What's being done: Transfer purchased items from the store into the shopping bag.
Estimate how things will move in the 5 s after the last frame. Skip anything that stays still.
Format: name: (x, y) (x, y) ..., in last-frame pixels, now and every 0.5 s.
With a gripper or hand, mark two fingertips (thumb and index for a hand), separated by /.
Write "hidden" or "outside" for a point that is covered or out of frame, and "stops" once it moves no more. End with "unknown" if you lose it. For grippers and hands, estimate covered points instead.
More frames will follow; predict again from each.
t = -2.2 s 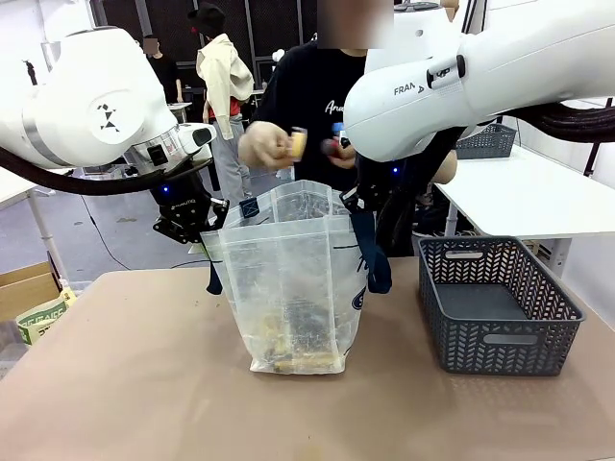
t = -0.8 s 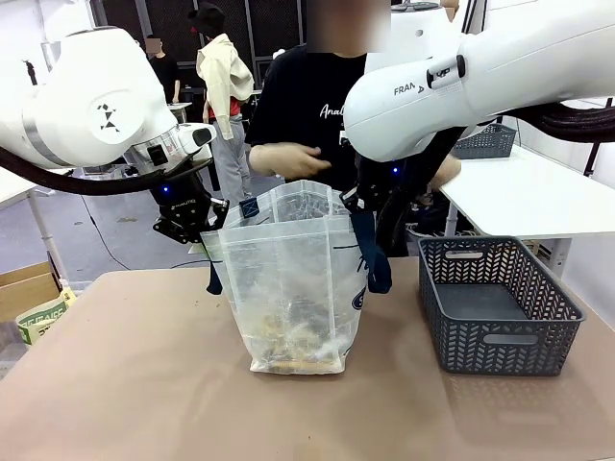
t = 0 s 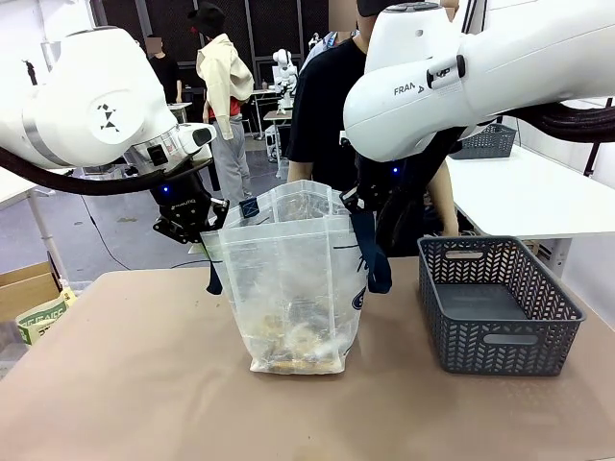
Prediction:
translucent shopping bag with blue handles: (293, 276) (293, 276) (293, 276) (293, 276) (293, 276) (295, 277) (296, 279) (298, 279) (301, 280) (303, 280) (306, 283)
dark gray plastic basket: (496, 305) (496, 305) (496, 305) (493, 280) (489, 238) (512, 205) (535, 178) (557, 182) (562, 182) stops
small yellow container: (302, 338) (302, 338) (302, 338) (302, 338) (302, 338) (304, 340) (306, 341) (307, 342) (310, 344) stops
hand on the right: outside outside (469, 233)/(463, 255) (461, 220)/(460, 240) (449, 199)/(455, 213) (469, 179)/(470, 192) (490, 163)/(487, 176) (517, 164)/(513, 179) (513, 168)/(508, 183) (457, 181)/(452, 193) outside
robot's left gripper: (214, 255)/(213, 256) (214, 255)/(213, 256) (214, 255)/(213, 256) (214, 255)/(213, 256) (215, 254)/(215, 255) (234, 249)/(234, 249) (248, 252)/(248, 253) (250, 253)/(249, 253) (260, 252)/(259, 253) (260, 252)/(259, 252) (276, 253)/(275, 253)
robot's right gripper: (370, 234)/(370, 234) (370, 234)/(370, 234) (370, 234)/(370, 234) (370, 234)/(370, 234) (367, 233)/(367, 233) (346, 230)/(346, 230) (327, 232)/(327, 232) (327, 231)/(327, 231) (339, 241)/(339, 241) (338, 240)/(338, 240) (320, 239)/(320, 238)

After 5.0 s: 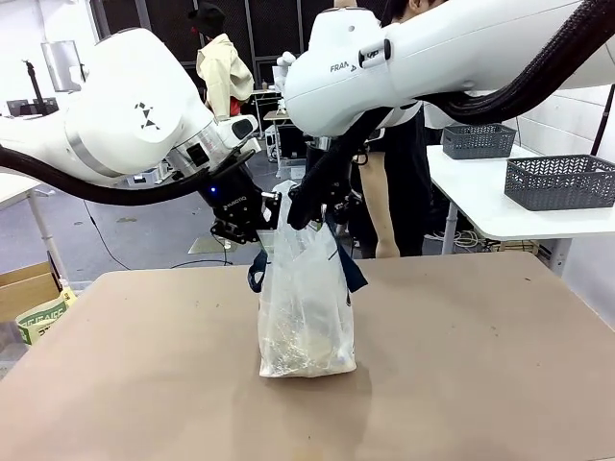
dark gray plastic basket: (479, 141) (479, 141) (479, 141) (479, 141) (478, 142) (485, 150) (507, 161) (514, 161) (521, 161) stops
hand on the right: outside outside outside outside (462, 133)/(463, 140) (477, 141)/(475, 150) (492, 151)/(490, 160) outside outside outside outside
robot's left gripper: (276, 253)/(275, 253) (280, 253)/(280, 253) (288, 249)/(287, 249) (290, 250)/(288, 250) (305, 231)/(286, 241) (315, 223)/(278, 244) (319, 224)/(279, 246) (320, 243)/(285, 258) (308, 247)/(293, 253) (292, 248)/(291, 248) (291, 249)/(290, 250)
robot's right gripper: (320, 239)/(320, 238) (312, 238)/(312, 238) (305, 239)/(304, 239) (305, 241)/(304, 240) (305, 241)/(304, 241) (305, 241)/(304, 241) (305, 241)/(304, 241) (303, 242)/(303, 242) (304, 242)/(303, 242) (301, 241)/(300, 241) (308, 231)/(295, 227)

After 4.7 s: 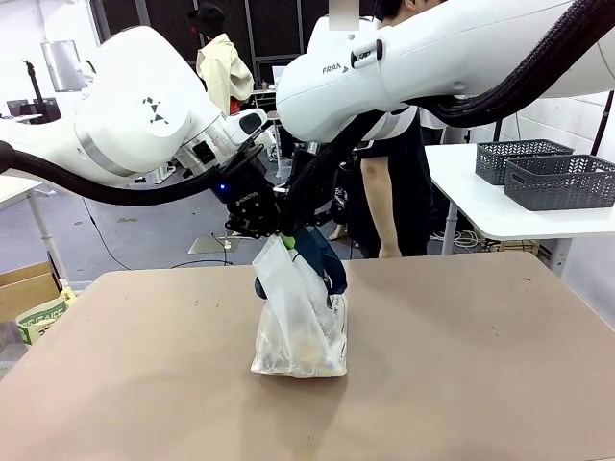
translucent shopping bag with blue handles: (301, 290) (301, 290) (301, 290) (301, 290) (301, 290) (301, 290) (298, 289) (276, 284) (231, 260) (171, 242) (135, 267)
small yellow container: (304, 345) (304, 345) (304, 345) (304, 345) (304, 345) (304, 345) (303, 345) (282, 341) (228, 315) (171, 291) (139, 313)
robot's left gripper: (291, 247)/(290, 248) (291, 249)/(290, 249) (291, 249)/(290, 249) (292, 249)/(290, 249) (292, 249)/(290, 250) (292, 249)/(290, 250) (291, 249)/(290, 250) (257, 243)/(256, 243) (218, 210)/(217, 209) (149, 189)/(148, 189) (74, 215)/(72, 215)
robot's right gripper: (300, 240)/(299, 240) (322, 218)/(299, 210) (361, 198)/(318, 179) (421, 198)/(381, 193) (436, 189)/(407, 202) (425, 188)/(396, 197) stops

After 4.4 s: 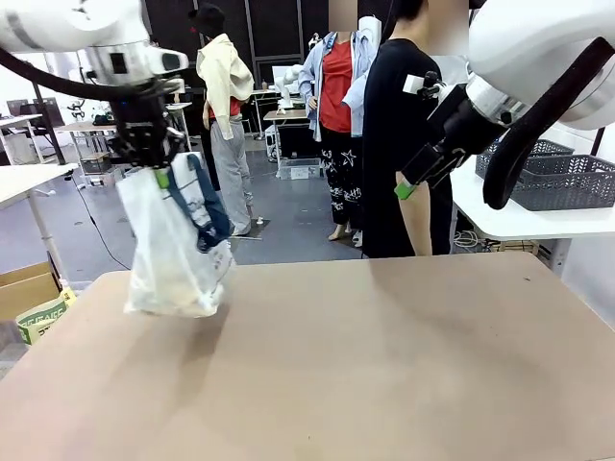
translucent shopping bag with blue handles: (178, 237) (142, 262) (106, 287) (78, 306) (77, 307) (75, 307) (74, 304) stops
small yellow container: (177, 286) (146, 308) (114, 330) (89, 348) stops
robot's left gripper: (166, 188)/(165, 188) (86, 207)/(85, 207) (51, 248)/(50, 249) (51, 259)/(49, 259) (52, 258)/(50, 259) (67, 248)/(40, 251) (76, 230)/(26, 233) (106, 210)/(62, 210) (113, 209)/(72, 207) stops

